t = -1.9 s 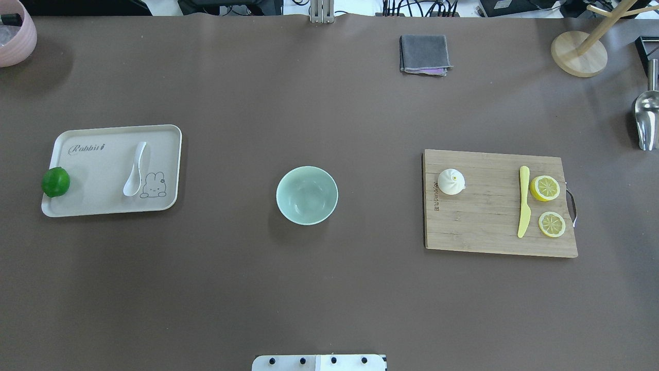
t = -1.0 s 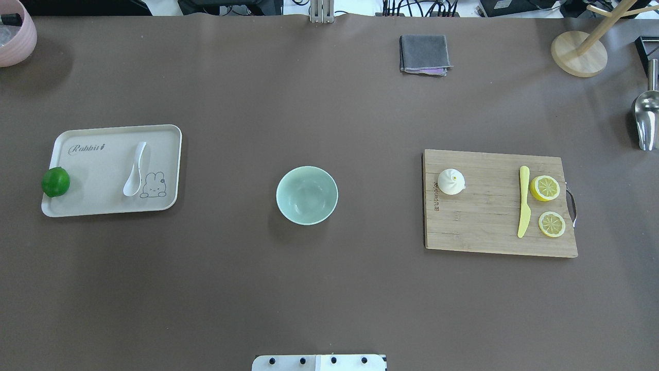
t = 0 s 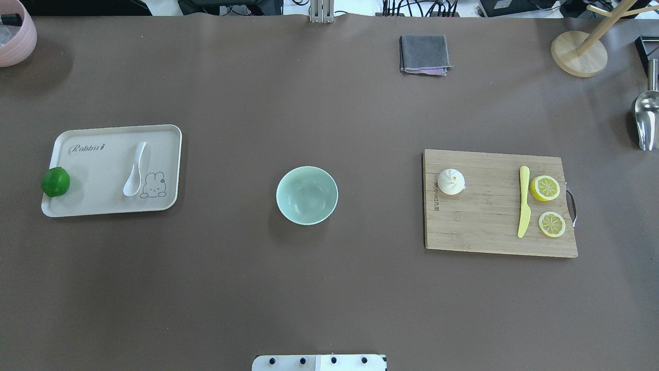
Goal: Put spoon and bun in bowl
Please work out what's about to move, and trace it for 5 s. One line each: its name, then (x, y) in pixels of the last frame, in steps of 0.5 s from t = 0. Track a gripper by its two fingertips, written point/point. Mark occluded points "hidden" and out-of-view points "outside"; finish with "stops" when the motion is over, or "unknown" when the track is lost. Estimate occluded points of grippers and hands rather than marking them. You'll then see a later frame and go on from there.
robot's left gripper: outside outside outside outside outside outside outside outside (42, 105)/(79, 110) (86, 115)/(123, 119) (110, 137)/(147, 139)
robot's right gripper: outside outside outside outside outside outside outside outside (638, 119)/outside (623, 119)/outside (597, 121)/(633, 124)

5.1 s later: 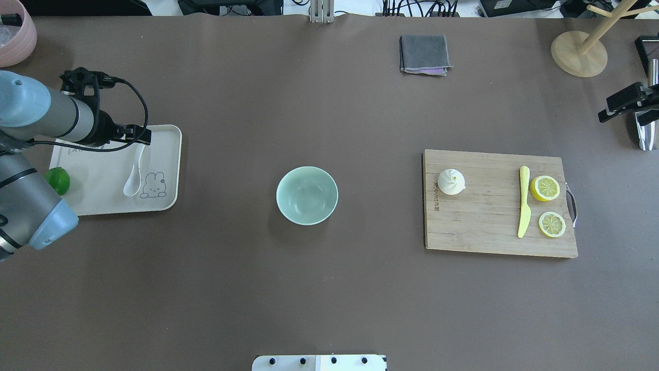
white ceramic spoon: (135, 170) (135, 170) (135, 170) (135, 170) (135, 170) (137, 167) (159, 148) (195, 131) (216, 125) (223, 126) (227, 130)
robot's left gripper: (111, 139)/(148, 141) (117, 154)/(153, 156) (119, 158)/(149, 161) (123, 161)/(146, 163) (129, 160)/(146, 161) (139, 158)/(146, 158) (160, 135)/(167, 135) (201, 117)/(208, 117) (218, 112)/(225, 111) (224, 113)/(230, 112) (227, 116)/(234, 115)
robot's right gripper: (595, 121)/(631, 124) (583, 121)/(618, 124) (580, 120)/(615, 122) (579, 120)/(614, 122) (579, 120)/(614, 122) (580, 121)/(615, 123) (561, 116)/(597, 120) (517, 130)/(554, 135) (457, 164)/(494, 167) (432, 183)/(468, 183) (438, 185)/(462, 184)

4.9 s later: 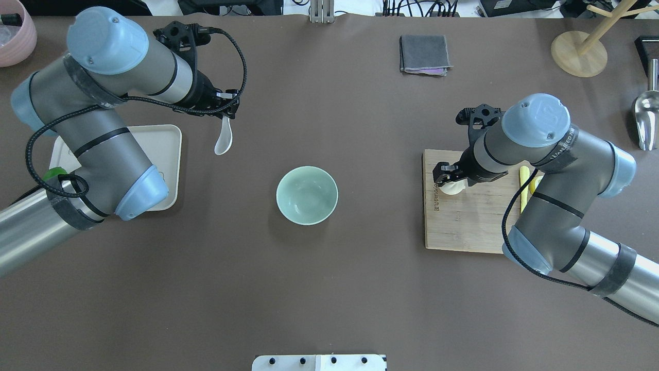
white ceramic spoon: (224, 129) (243, 136) (272, 150) (286, 163) (301, 175) (307, 183) stops
white steamed bun: (451, 181) (453, 176) (449, 162) (442, 157) (435, 151) (418, 144) (378, 151) (332, 169) (314, 184) (298, 209) (299, 209)
robot's left gripper: (226, 115)/(233, 115) (242, 122)/(249, 121) (274, 139)/(281, 138) (299, 171)/(306, 170) (301, 175)/(310, 174) (277, 157)/(313, 152) (176, 97)/(215, 101) (70, 64)/(111, 79) (59, 66)/(100, 81) stops
robot's right gripper: (436, 185)/(464, 184) (447, 178)/(456, 178) (444, 163)/(451, 163) (439, 157)/(444, 157) (432, 152)/(437, 152) (418, 144)/(423, 145) (379, 146)/(384, 147) (327, 169)/(332, 170) (311, 183)/(316, 183) (289, 182)/(320, 185) (319, 161)/(359, 164)

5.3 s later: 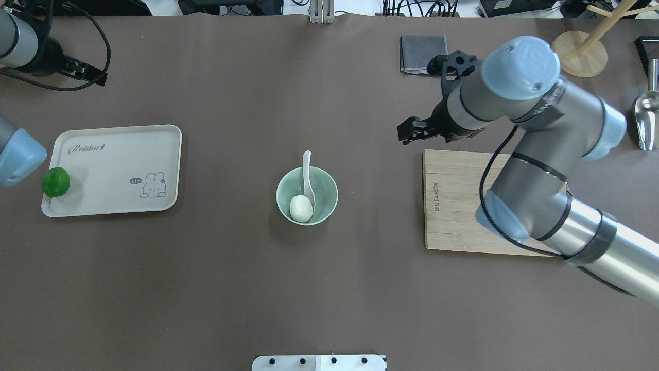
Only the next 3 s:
robot's left gripper: (61, 66)/(103, 81) (49, 72)/(90, 85) outside/(12, 93) outside outside outside outside
robot's right gripper: (406, 141)/(444, 139) (521, 107)/(560, 104) (625, 117)/outside outside outside stops

